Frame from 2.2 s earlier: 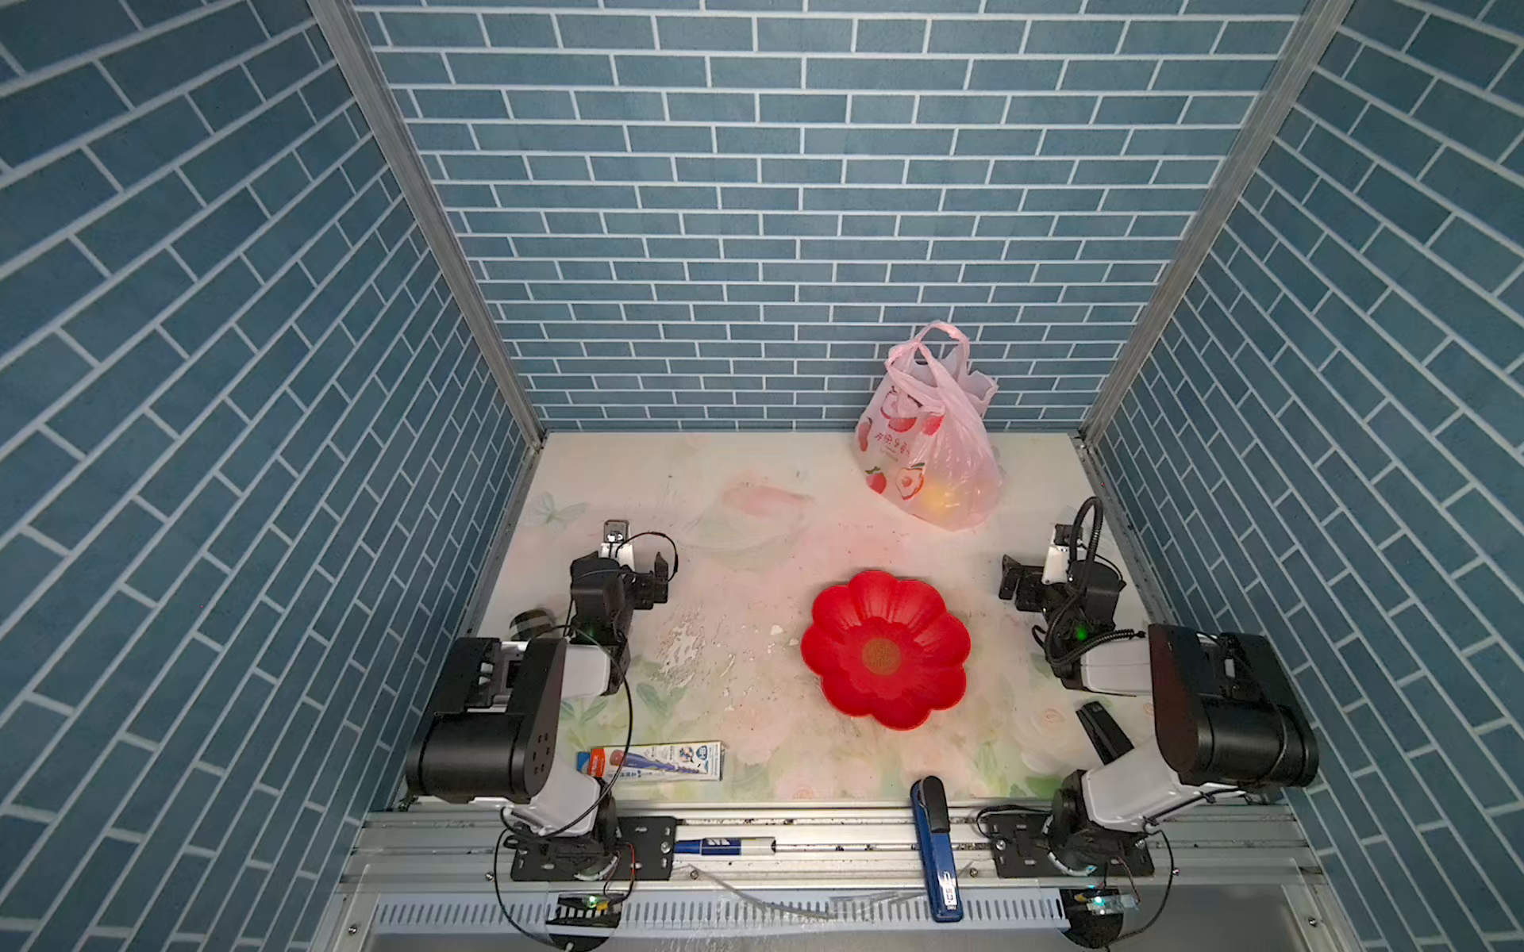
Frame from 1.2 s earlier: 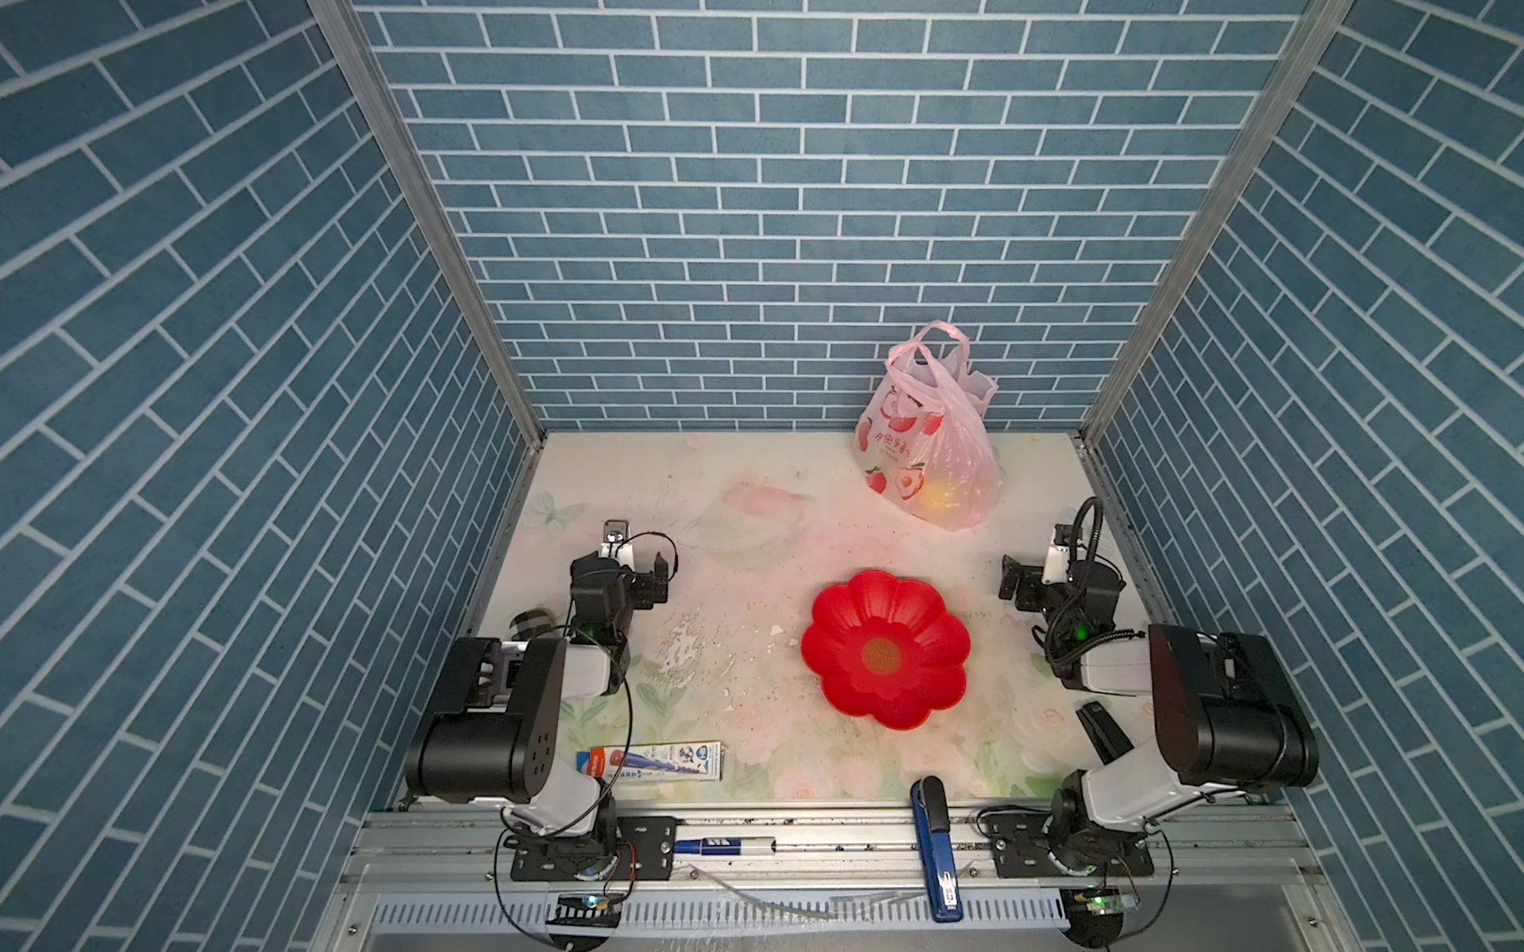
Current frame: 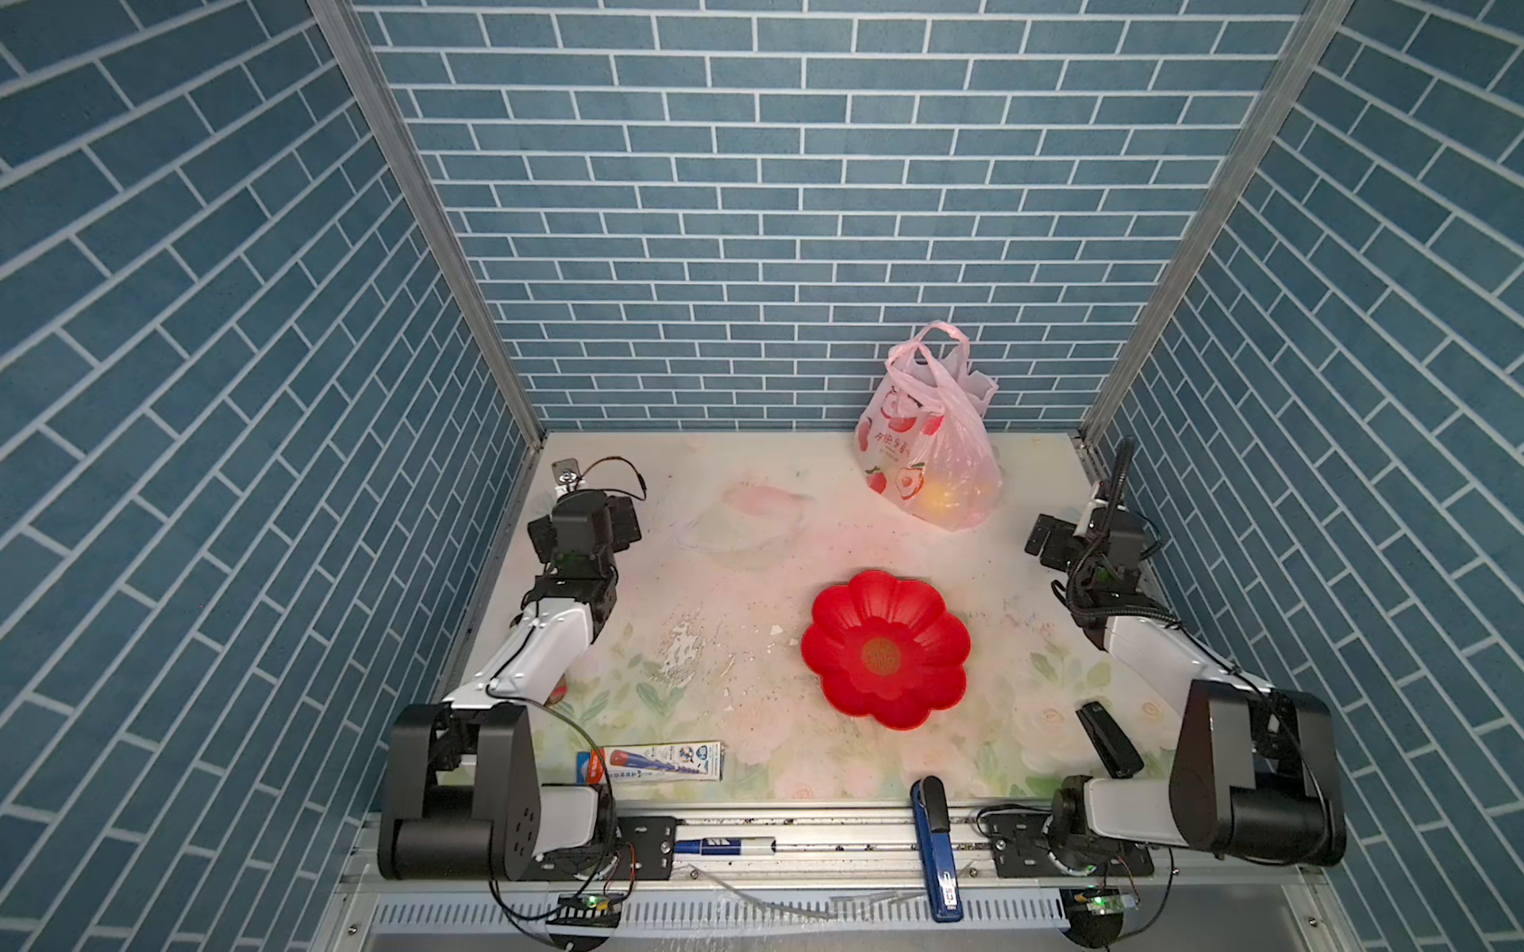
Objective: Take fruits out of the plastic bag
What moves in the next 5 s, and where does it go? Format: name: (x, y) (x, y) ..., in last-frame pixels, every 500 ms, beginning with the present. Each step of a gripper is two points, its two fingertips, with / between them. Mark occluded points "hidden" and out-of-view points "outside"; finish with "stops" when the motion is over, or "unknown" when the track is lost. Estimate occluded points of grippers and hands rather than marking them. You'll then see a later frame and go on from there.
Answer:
red flower-shaped bowl: (883, 647) (883, 647) (883, 647) (883, 647) (883, 647) (883, 647) (883, 647) (878, 639) (880, 631) (908, 625) (941, 620)
robot's left gripper: (551, 517)/(613, 501) (605, 536)/(665, 521) (622, 531)/(685, 517) (629, 526)/(695, 521) (648, 523)/(712, 521) (658, 533)/(720, 531) stops
robot's right gripper: (1042, 520)/(1100, 538) (1011, 568)/(1064, 594) (981, 593)/(1034, 610) (968, 619)/(1020, 630) (964, 633)/(1010, 641) (946, 647)/(979, 653) (944, 667)/(971, 673) (944, 668)/(957, 671) (937, 661)/(939, 661) (977, 654)/(979, 655) (991, 665)/(996, 667)

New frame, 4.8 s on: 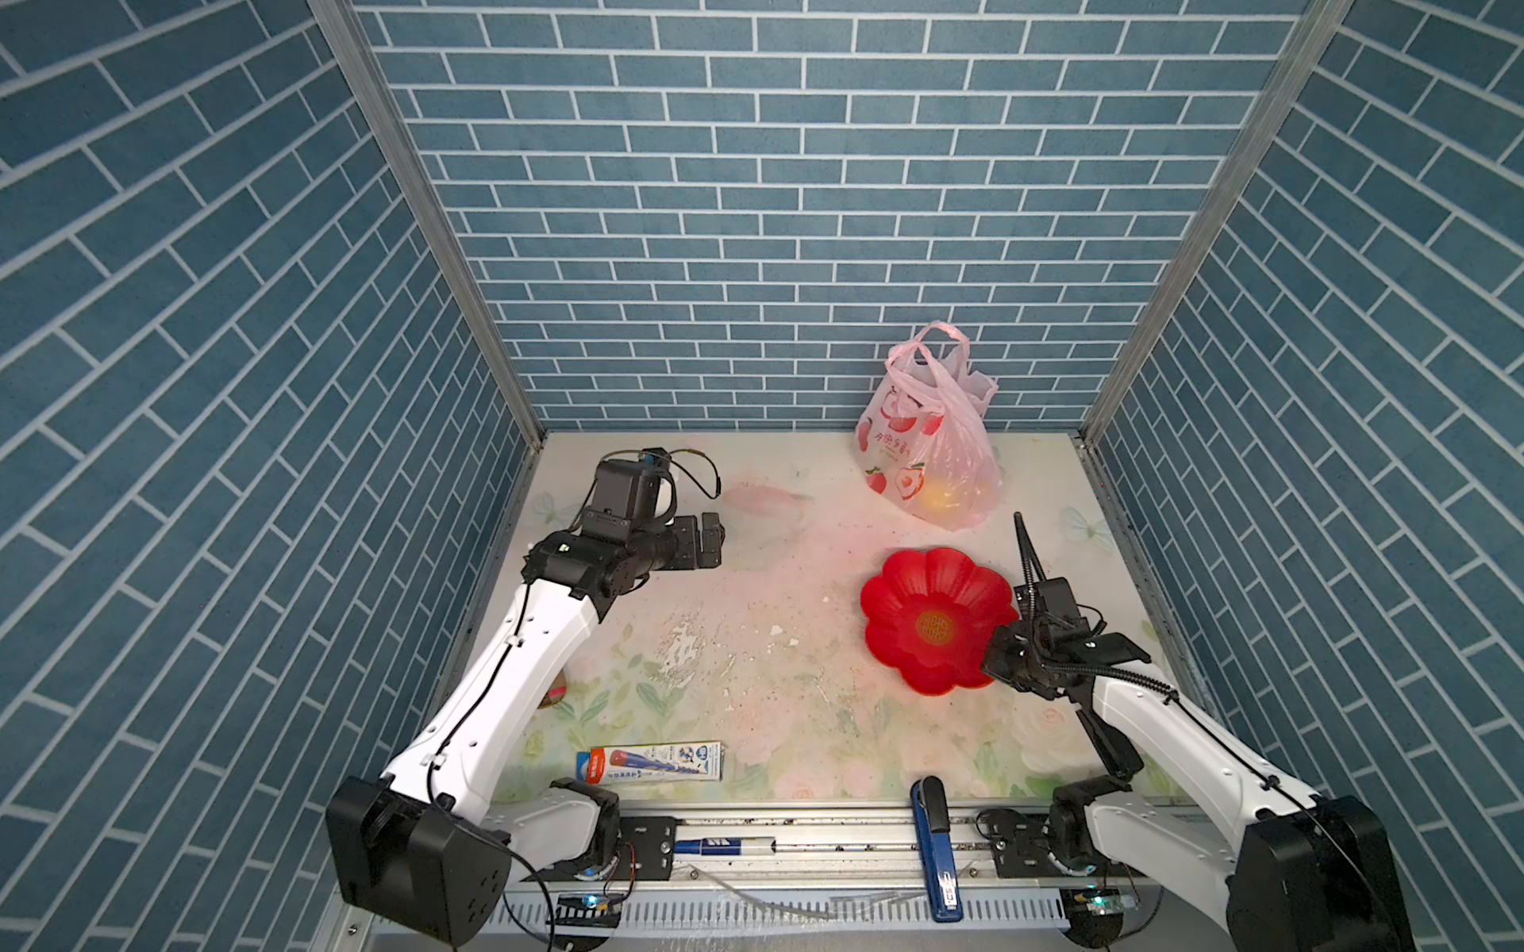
pink plastic bag: (929, 438) (929, 438) (929, 438) (929, 438) (929, 438) (928, 438) (916, 438) (866, 438) (804, 459) (766, 484) (749, 501)
yellow fruit: (941, 500) (941, 500) (941, 500) (941, 500) (941, 500) (940, 500) (929, 502) (885, 514) (820, 547) (778, 578) (761, 596)
robot's left gripper: (661, 534)/(722, 532) (662, 534)/(724, 532) (662, 534)/(723, 532) (660, 533)/(722, 532) (659, 532)/(721, 532) (659, 530)/(721, 532) (666, 529)/(723, 530) (676, 526)/(732, 522) (651, 528)/(714, 520) (634, 553)/(696, 536) (656, 575)/(705, 548)
robot's right gripper: (992, 663)/(994, 664) (997, 676)/(1015, 685) (1000, 636)/(1033, 649) (970, 525)/(1007, 532) (955, 454)/(994, 457) (949, 426)/(977, 427) (941, 426)/(941, 426) (859, 446)/(859, 446) (781, 482)/(781, 481) (720, 542)/(720, 542) (709, 552)/(709, 552)

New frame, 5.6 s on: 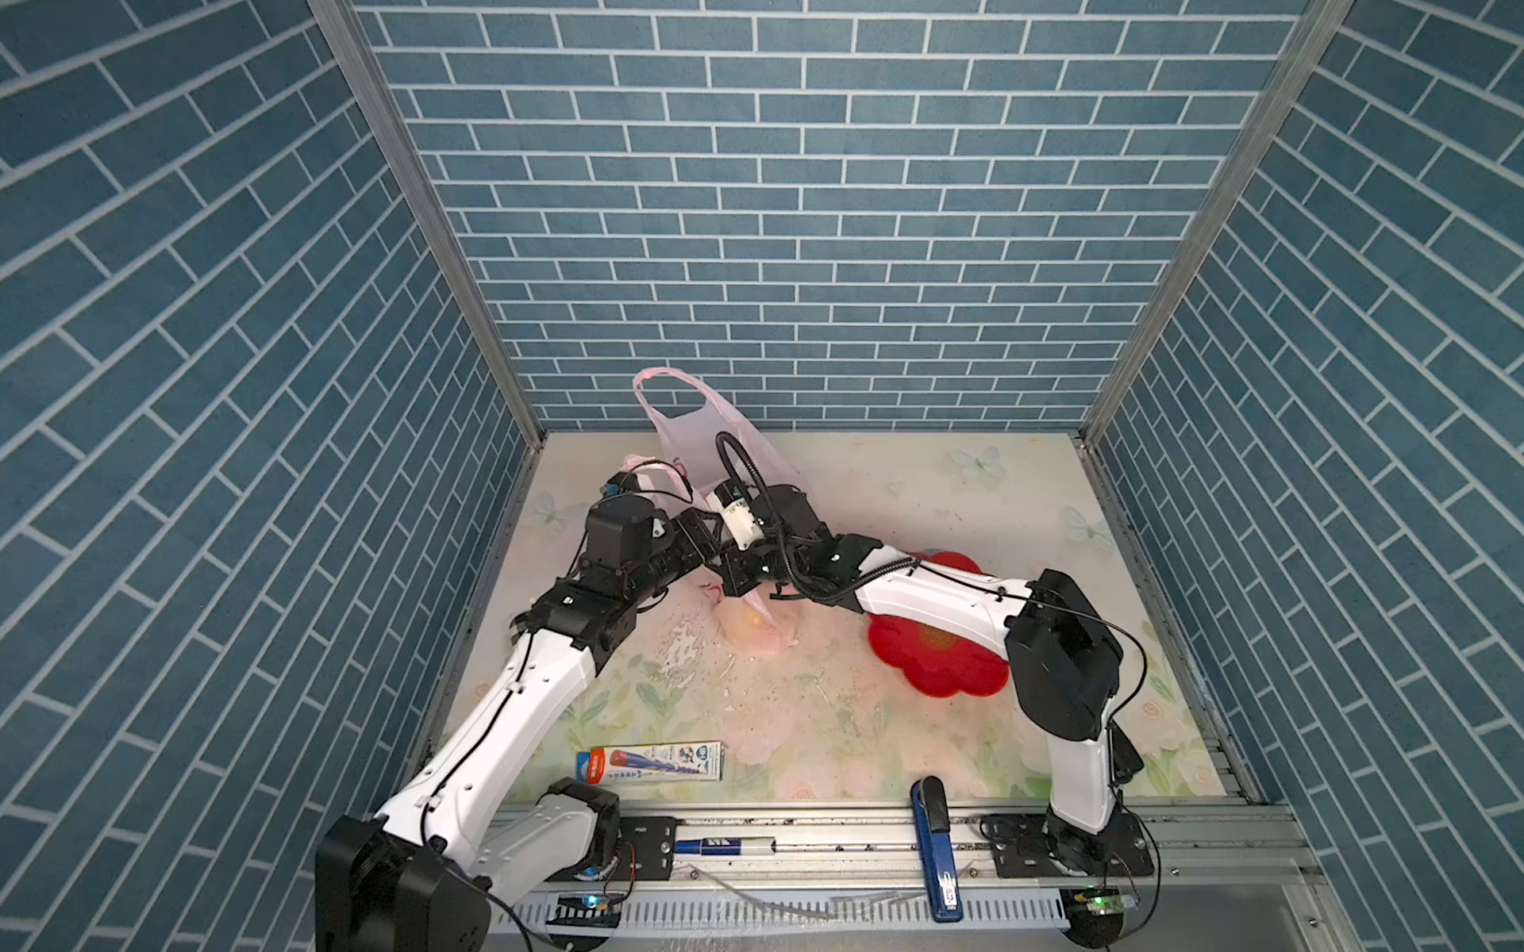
orange fruit: hidden hidden hidden (789, 552) (793, 549) (793, 548) (793, 545) (793, 545) (788, 562) (769, 577) (763, 562)
red fruit: hidden hidden hidden (784, 583) (788, 580) (788, 579) (788, 578) (788, 578) (781, 590) (744, 595) (731, 576)
yellow fruit: (741, 619) (741, 621) (741, 624) (745, 626) (743, 626) (743, 626) (743, 626) (743, 628) (736, 624) (697, 601) (691, 570)
robot's left gripper: (687, 537)/(719, 517) (700, 528)/(709, 522) (694, 545)/(695, 545) (691, 569)/(692, 569) (698, 580)/(699, 580) (704, 588)/(705, 588) (706, 596)/(708, 595) (692, 589)/(692, 589) (686, 539)/(687, 539) (656, 490)/(657, 489) (673, 433)/(674, 433)
robot's right gripper: (701, 563)/(702, 562) (700, 565)/(700, 564) (716, 558)/(736, 545) (760, 489)/(787, 476) (745, 487)/(772, 469) (732, 466)/(760, 445) (729, 470)/(757, 449) (745, 450)/(745, 449) (768, 442)/(769, 442) (781, 483)/(781, 483) (787, 475)/(787, 475)

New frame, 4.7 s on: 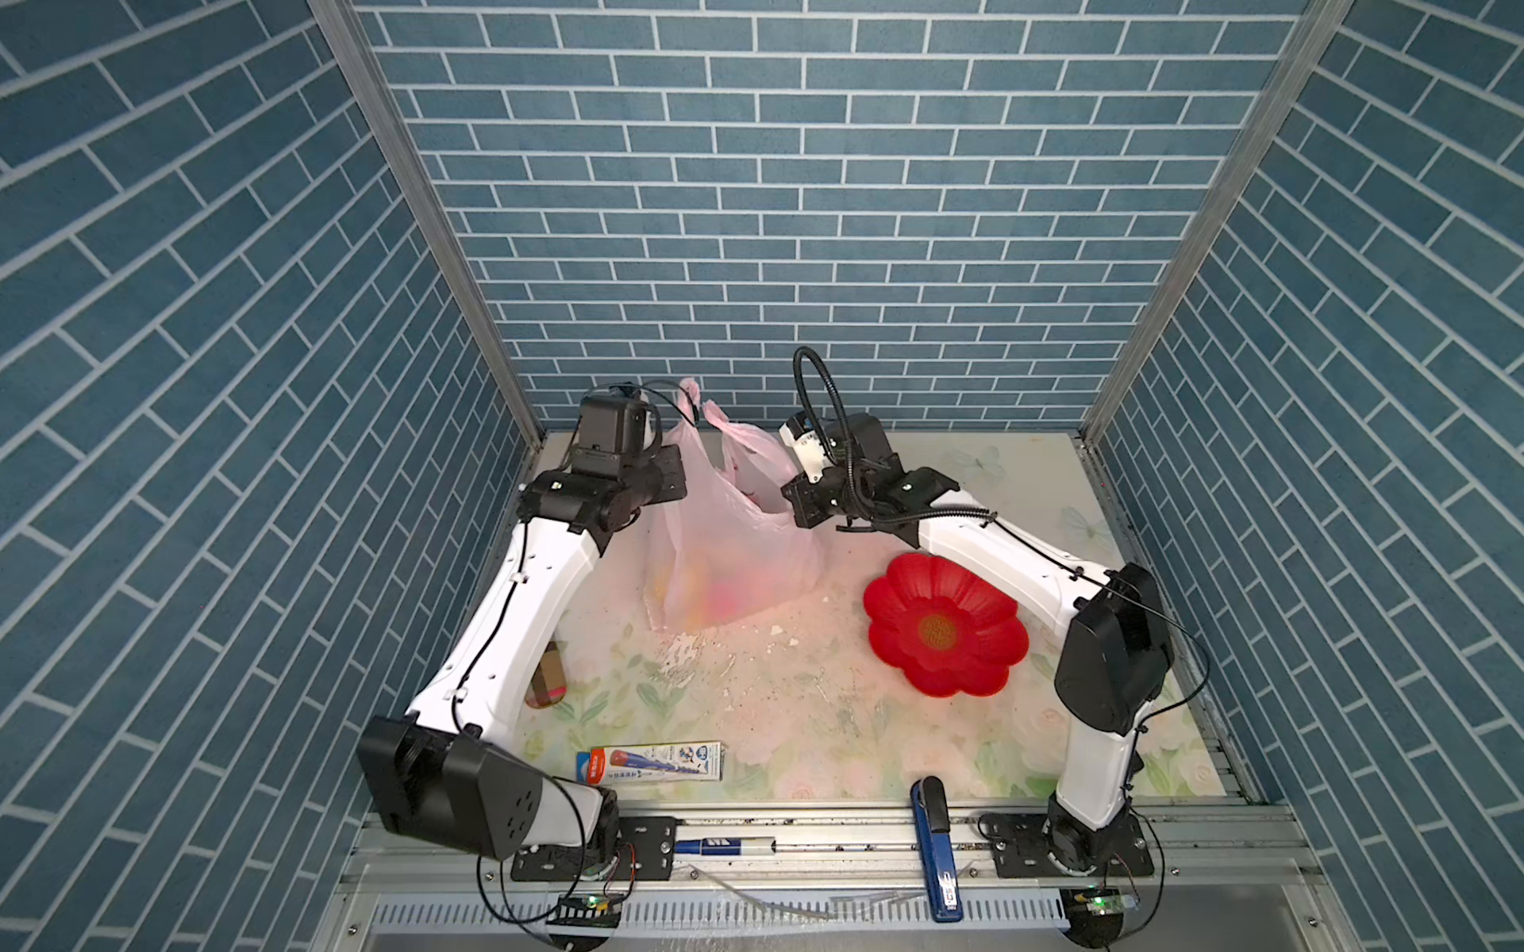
pink plastic bag: (726, 526) (740, 490) (747, 514) (750, 539) (750, 559) (760, 555) stops
orange fruit: (762, 583) (767, 546) (775, 544) (782, 553) (781, 562) stops
red fruit: (729, 597) (736, 560) (742, 556) (747, 561) (745, 564) (753, 566) hidden hidden hidden (741, 569) (742, 570)
yellow fruit: (681, 593) (700, 555) (732, 513) (736, 534) (734, 555) (736, 543) hidden hidden hidden hidden hidden
robot's left gripper: (665, 467)/(666, 466) (681, 416)/(682, 416) (684, 479)/(685, 478) (687, 563)/(688, 563) (667, 614)/(685, 608) (635, 614)/(683, 598) (647, 543)/(705, 533) (714, 495)/(769, 502) (750, 521)/(786, 532) (703, 564)/(710, 565) (682, 636)/(687, 635)
robot's right gripper: (783, 490)/(784, 490) (787, 469)/(788, 469) (799, 508)/(799, 508) (800, 532)/(801, 532) (812, 560)/(813, 560) (811, 563)/(812, 563) (813, 568)/(813, 568) stops

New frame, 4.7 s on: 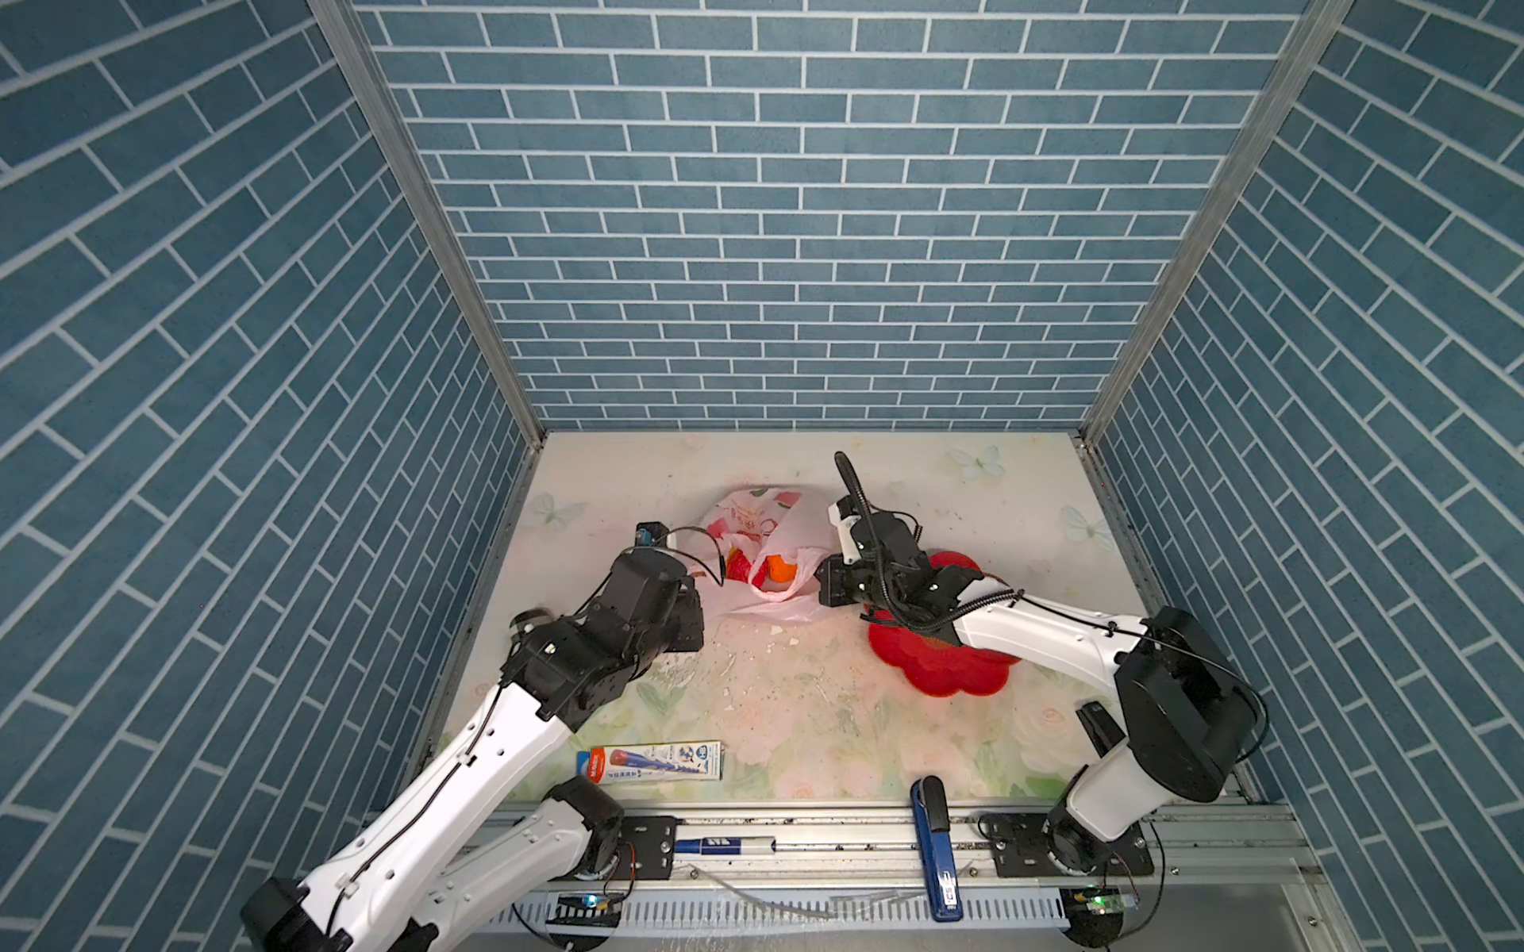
robot's left gripper: (685, 602)/(691, 602) (689, 642)/(693, 641) (699, 646)/(702, 646) (698, 644)/(700, 644) (697, 646)/(698, 645) (705, 661)/(706, 661) (708, 656)/(708, 656) (705, 667)/(706, 667) (701, 668)/(702, 668) (712, 667)/(713, 666) (716, 669)/(717, 668)
robot's right gripper: (813, 571)/(813, 571) (822, 580)/(834, 580) (841, 567)/(859, 563) (725, 556)/(734, 551) (740, 593)/(743, 592) (771, 588)/(775, 586) (772, 654)/(775, 652) (789, 647)/(798, 643) (781, 572)/(808, 564) (775, 576)/(809, 565) (770, 555)/(805, 547)

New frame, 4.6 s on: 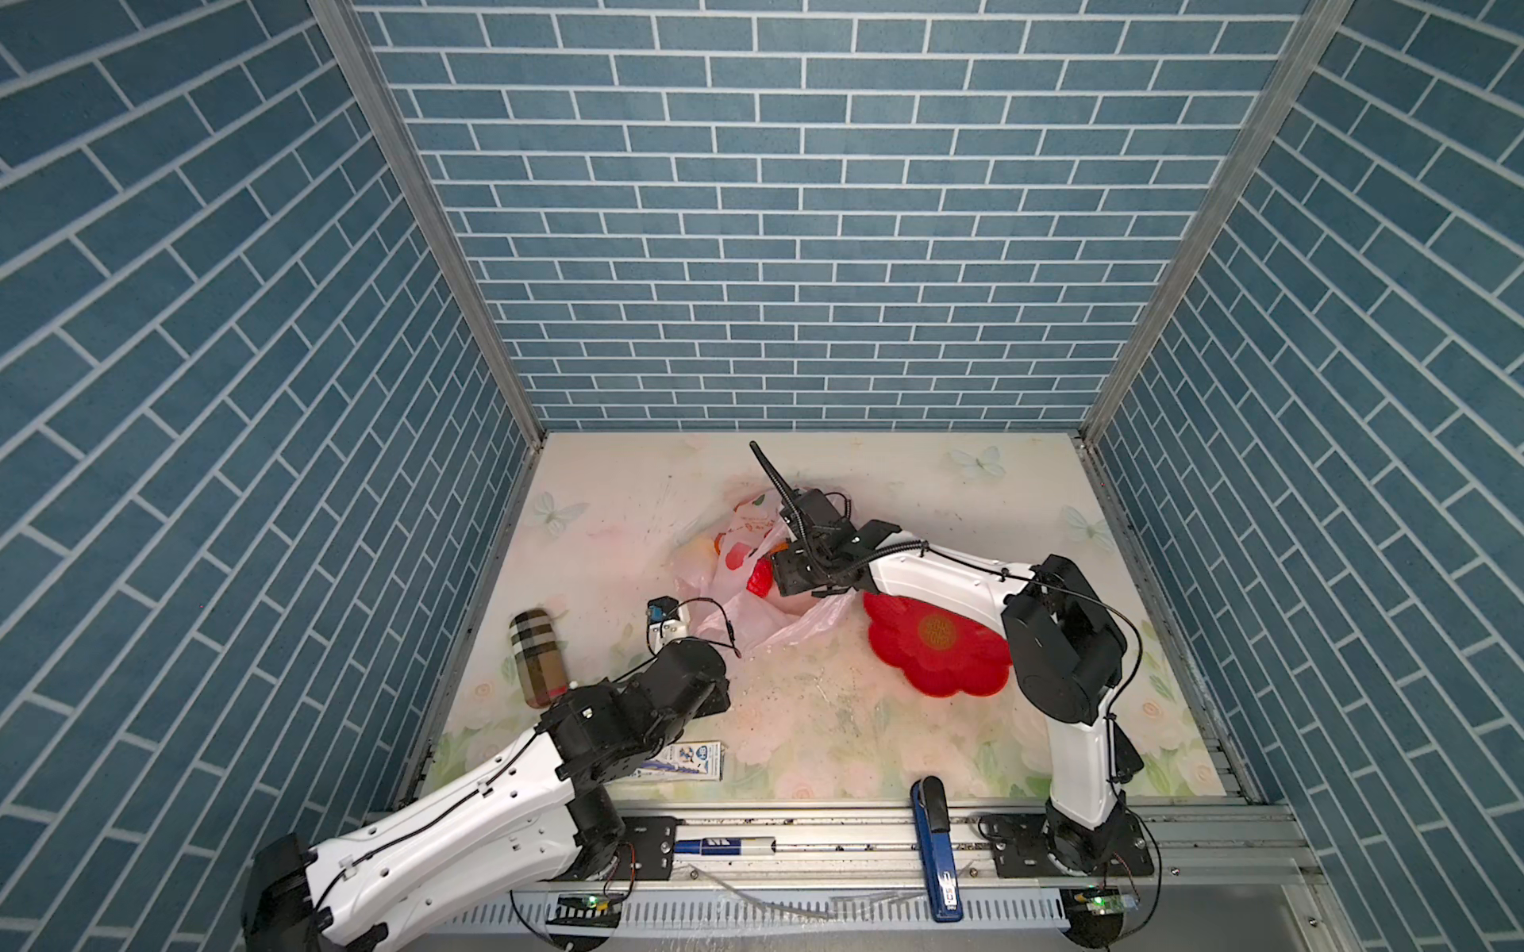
orange fruit: hidden hidden hidden hidden hidden (783, 576) (805, 553) (873, 527) (943, 526) hidden hidden
robot's right gripper: (775, 573)/(809, 563) (771, 554)/(805, 547) (774, 561)/(807, 557) (779, 556)/(802, 554) (778, 564)/(801, 560) (764, 580)/(787, 571) (785, 564)/(809, 553) (867, 514)/(894, 507) (940, 562)/(968, 560) (939, 603)/(965, 604) (927, 626)/(953, 628)

